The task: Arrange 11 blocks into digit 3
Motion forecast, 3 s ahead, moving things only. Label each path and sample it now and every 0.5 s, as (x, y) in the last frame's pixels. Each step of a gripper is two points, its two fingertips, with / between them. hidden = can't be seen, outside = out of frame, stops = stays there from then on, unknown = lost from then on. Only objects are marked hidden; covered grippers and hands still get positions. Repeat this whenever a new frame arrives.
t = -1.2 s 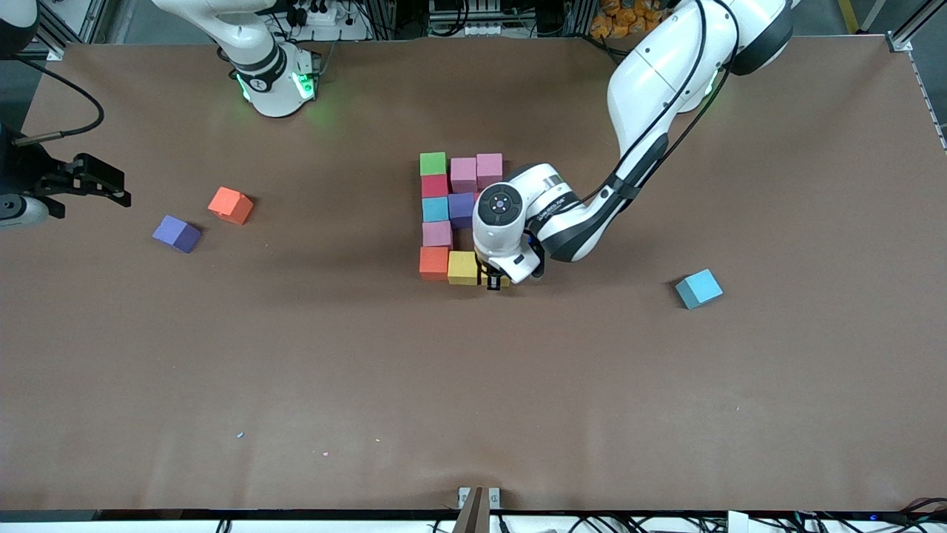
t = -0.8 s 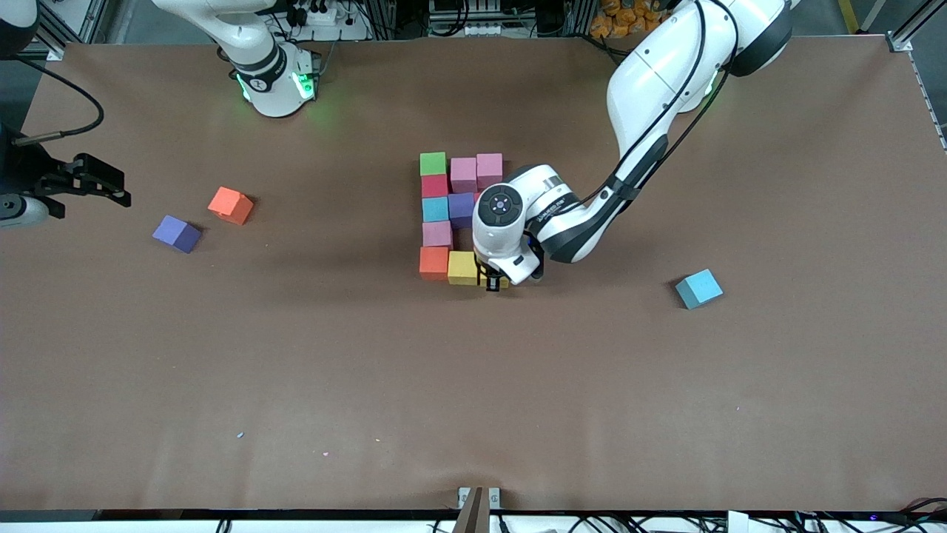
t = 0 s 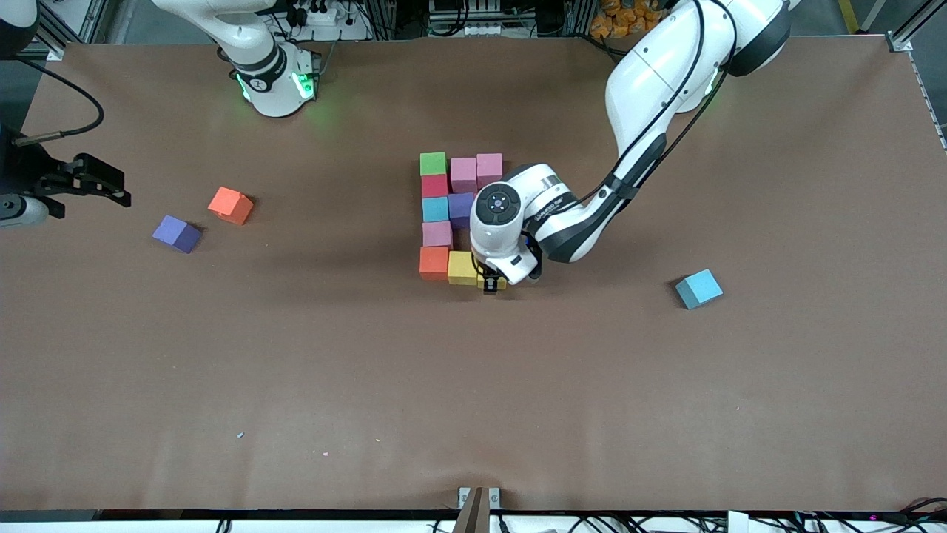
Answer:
robot's left gripper: (490, 287)/(491, 261) (502, 291)/(505, 252) (548, 306)/(557, 264) (617, 312)/(633, 268) (665, 285)/(693, 244) (742, 225)/(789, 195) (783, 199)/(842, 184)

